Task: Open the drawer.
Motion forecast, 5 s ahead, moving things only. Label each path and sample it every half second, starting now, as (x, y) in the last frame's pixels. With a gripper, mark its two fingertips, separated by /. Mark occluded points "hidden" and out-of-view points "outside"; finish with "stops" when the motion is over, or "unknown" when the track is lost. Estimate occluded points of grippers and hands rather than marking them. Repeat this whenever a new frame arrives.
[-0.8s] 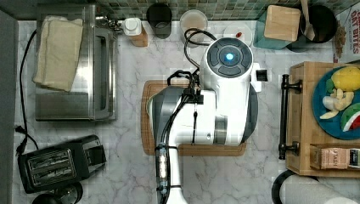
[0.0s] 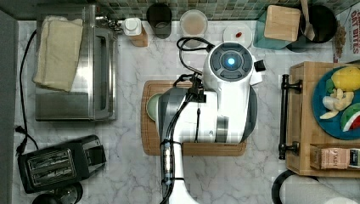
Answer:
robot gripper: (209, 85)/(235, 80) (228, 92)/(252, 82) (254, 98)/(276, 85) (273, 107)/(292, 92) (285, 114)/(303, 98) (286, 118)/(303, 102) (284, 123)/(301, 109) (284, 125)/(300, 112) (282, 126)/(298, 113) (278, 124)/(294, 112) (274, 122)/(290, 110)

